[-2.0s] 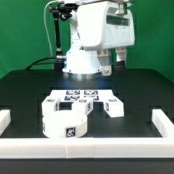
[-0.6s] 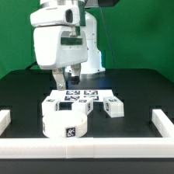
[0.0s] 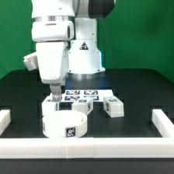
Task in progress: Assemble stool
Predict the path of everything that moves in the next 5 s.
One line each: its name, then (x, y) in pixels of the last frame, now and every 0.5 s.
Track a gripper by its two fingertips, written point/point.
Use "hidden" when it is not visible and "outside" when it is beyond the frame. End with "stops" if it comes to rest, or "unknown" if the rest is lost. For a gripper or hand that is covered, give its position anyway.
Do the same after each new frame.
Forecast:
white round stool seat: (65, 125) (65, 125) (65, 125) (65, 125) (65, 125) (67, 125) (65, 126) (79, 127) (104, 129) (122, 130) (130, 131)
gripper: (57, 101)/(60, 94) (61, 107)/(62, 100) (61, 115)/(62, 106) (64, 120)/(65, 110) (65, 123)/(66, 112) (65, 118)/(65, 117) (65, 118)/(65, 117) (69, 118)/(69, 118) (99, 121)/(99, 121) (116, 121)/(116, 121) (130, 122)/(130, 122)

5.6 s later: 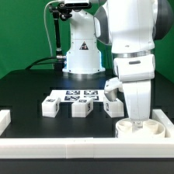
gripper: (139, 125)/(138, 124) (138, 123)/(137, 116) (131, 105)/(131, 96) (107, 106)/(112, 99) (103, 106)/(115, 99) (101, 106)/(121, 100) (100, 104)/(125, 99) (110, 100)/(138, 98) (108, 100)/(135, 99) (102, 99)/(128, 97) (102, 101)/(127, 100)

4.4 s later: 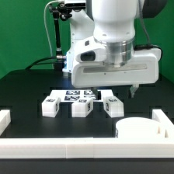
white stool leg: (113, 106) (113, 106) (113, 106) (113, 106) (114, 105) (114, 103) (114, 102) (118, 96) (122, 91) (124, 91) (125, 95)
gripper: (101, 99)/(127, 97) (102, 102)/(127, 101) (102, 101)/(126, 99) (103, 107)/(127, 105) (102, 112)/(126, 110) (107, 111)/(120, 110) (109, 106)/(122, 105) (110, 101)/(124, 99) (113, 97)/(128, 96) (116, 93)/(131, 91) (118, 90)/(135, 89)

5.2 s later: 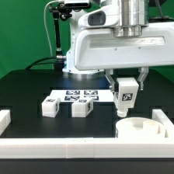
white stool leg: (126, 96) (133, 99) (141, 103) (146, 109) (149, 111) (151, 111) (151, 110) (151, 112) (152, 115) (153, 116) (155, 117)
gripper: (118, 92)/(135, 91) (129, 90)/(147, 89) (131, 98)/(149, 97) (138, 103)/(157, 102) (143, 105)/(161, 103) (144, 104)/(161, 103) (143, 103)/(161, 101) (143, 106)/(161, 104) (144, 110)/(161, 108) (143, 110)/(163, 108) (137, 111)/(170, 107)

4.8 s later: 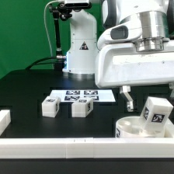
gripper: (137, 110)/(169, 108) (138, 109)/(171, 106) (140, 103)/(172, 100) (137, 107)/(170, 103) (136, 107)/(168, 103) (139, 108)/(170, 105) (146, 108)/(163, 105) (146, 107)/(163, 106) (147, 105)/(165, 107) (150, 104)/(163, 108) (152, 103)/(159, 109)

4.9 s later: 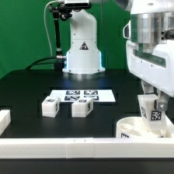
gripper: (151, 103)/(160, 109) (159, 103)/(160, 109) (161, 103)/(161, 110) (165, 93)/(168, 102) (161, 96)/(172, 106) (153, 95)/outside (149, 86)/outside (148, 90)/outside (143, 93)/outside (147, 97)/(170, 90) (155, 103)/(163, 95)

